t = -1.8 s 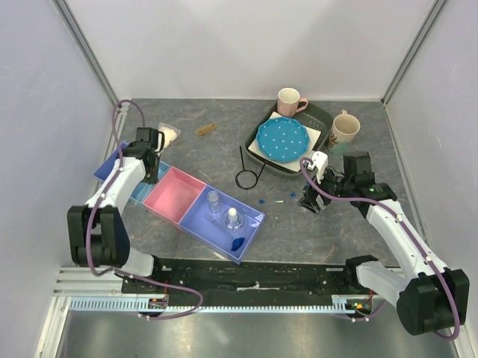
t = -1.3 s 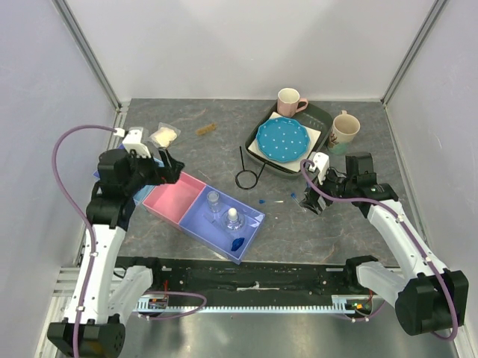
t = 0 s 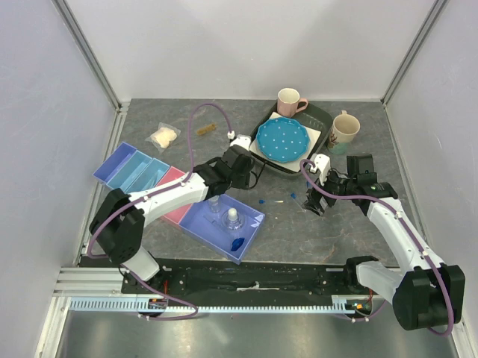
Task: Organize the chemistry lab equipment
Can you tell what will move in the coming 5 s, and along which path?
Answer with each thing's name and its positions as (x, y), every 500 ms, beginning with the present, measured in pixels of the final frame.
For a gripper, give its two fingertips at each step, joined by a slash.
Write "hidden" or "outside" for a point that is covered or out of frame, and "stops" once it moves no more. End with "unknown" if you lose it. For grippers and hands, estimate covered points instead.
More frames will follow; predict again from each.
black wire ring tripod: (249, 172) (249, 171) (248, 166) (234, 152) (172, 167) (177, 188) stops
robot's left gripper: (236, 176)/(247, 178) (238, 175)/(243, 176) (239, 174)/(239, 174) (224, 150)/(224, 150) (159, 176)/(159, 176) (167, 196)/(167, 196) (163, 199)/(180, 193) (173, 187)/(192, 187) (181, 193)/(199, 198) stops
robot's right gripper: (303, 205)/(313, 185) (303, 205)/(313, 185) (303, 205)/(313, 185) (303, 205)/(313, 185) (303, 205)/(313, 185) (303, 206)/(314, 185) (303, 206)/(313, 186) (301, 208)/(312, 189) (296, 209)/(302, 198) (298, 204)/(302, 197) (298, 206)/(301, 202)

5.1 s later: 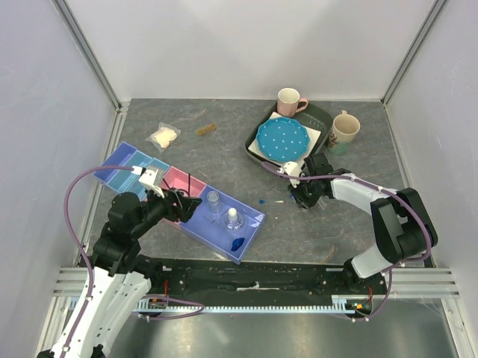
blue-capped test tube: (299, 202) (296, 200) (292, 195) (289, 193) (291, 198) (291, 198) (291, 198) hidden hidden hidden hidden
robot's left gripper: (184, 193)/(200, 198) (184, 192)/(201, 199) (207, 186)/(216, 190) (256, 191)/(269, 187) (276, 190)/(288, 187) (284, 188)/(289, 187) (287, 189)/(289, 189) (229, 163)/(231, 162) (144, 149)/(146, 148) (136, 156)/(138, 155) (191, 142)/(193, 143)
robot's right gripper: (298, 205)/(301, 202) (298, 203)/(300, 202) (292, 198)/(292, 197) (288, 197)/(288, 196) (290, 198)/(290, 197) (290, 199)/(290, 197) (291, 202)/(292, 194) (297, 203)/(302, 183) (299, 202)/(304, 182) stops

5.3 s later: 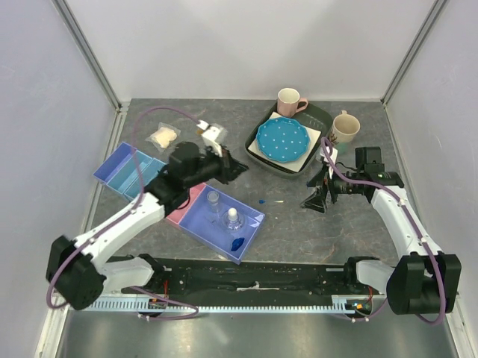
blue-capped test tube: hidden (279, 190) (284, 188) (286, 186) (287, 187) (287, 188) (288, 190) (286, 197) (283, 204) (283, 208) (284, 208)
robot's left gripper: (246, 165)/(247, 166) (286, 179)/(288, 180) (291, 177)/(293, 178) (282, 175)/(291, 179) (281, 182)/(287, 186) (290, 186)/(292, 187) (293, 187)/(293, 187) (287, 191)/(287, 191) (282, 208)/(282, 208) (287, 208)/(287, 208) (288, 206)/(288, 206)
robot's right gripper: (300, 204)/(306, 185) (292, 204)/(293, 188) (285, 202)/(285, 198) (285, 199)/(285, 197) (284, 200)/(284, 198) (283, 201)/(283, 199) (284, 202)/(284, 200) (291, 210)/(293, 196) (292, 201)/(293, 188) (285, 199)/(285, 192) (284, 198)/(284, 196)

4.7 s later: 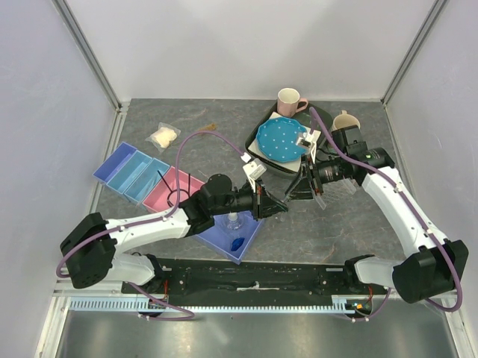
blue-capped test tube: (284, 208) (285, 208) hidden hidden (326, 181) (326, 181) (325, 182) (322, 185) stops
robot's left gripper: (287, 207)/(287, 207) (288, 206)/(288, 206) (264, 187)/(276, 203) (215, 182)/(235, 198) (202, 186)/(223, 202) (200, 186)/(222, 201) (200, 186)/(222, 201) (200, 186)/(222, 201) (200, 187)/(222, 202) (202, 188)/(224, 203) (237, 197)/(251, 214)
robot's right gripper: (284, 198)/(285, 193) (284, 197)/(284, 196) (297, 186)/(297, 185) (320, 172)/(321, 171) (321, 171)/(323, 170) (323, 172)/(324, 171) (321, 173)/(323, 173) (320, 177)/(322, 176) (317, 181)/(323, 179) (320, 178)/(327, 174) (319, 179)/(333, 170)

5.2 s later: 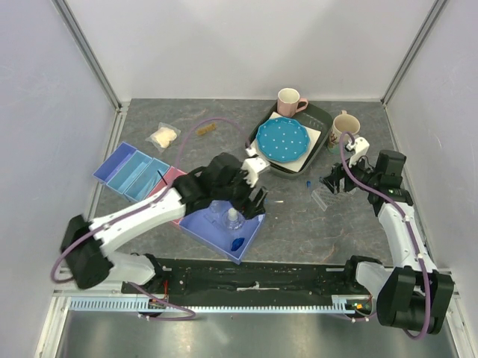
robot's left gripper: (250, 194)/(264, 211) (270, 195)/(280, 211) (272, 195)/(277, 208) (277, 201)/(277, 203) (284, 202)/(285, 203) (281, 201)/(282, 202) (287, 208)/(288, 208) (293, 214)/(294, 214) (295, 216)/(296, 216) (295, 215)/(296, 215) (262, 180)/(270, 181)
robot's right gripper: (321, 179)/(337, 169) (332, 173)/(349, 165) (332, 174)/(349, 165) (332, 174)/(349, 165) (333, 175)/(349, 166) (331, 179)/(347, 162) (307, 214)/(302, 184) (289, 234)/(275, 214) (291, 227)/(282, 217) (287, 222)/(285, 219) (290, 214)/(289, 210)

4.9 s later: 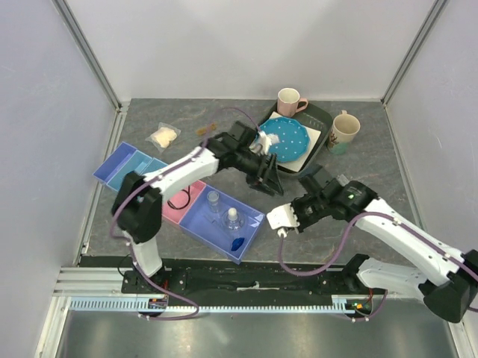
blue-capped test tube: hidden (290, 186) (286, 164) (289, 163) (288, 165) (288, 168) hidden hidden hidden hidden hidden
robot's left gripper: (274, 194)/(282, 194) (248, 182)/(257, 195) (276, 171)/(290, 184) (285, 166)/(299, 174) (288, 170)/(291, 172) (280, 176)/(282, 178) (267, 168)/(288, 186) (227, 177)/(247, 193) (222, 194)/(240, 211) stops
robot's right gripper: (288, 219)/(287, 216) (286, 188)/(287, 185) (280, 157)/(281, 157) (283, 158)/(284, 157) (284, 157)/(286, 157) (285, 161)/(287, 160) (288, 164)/(289, 163) (329, 164)/(331, 163) (332, 172)/(334, 172) (328, 173)/(330, 172) (326, 175)/(328, 175)

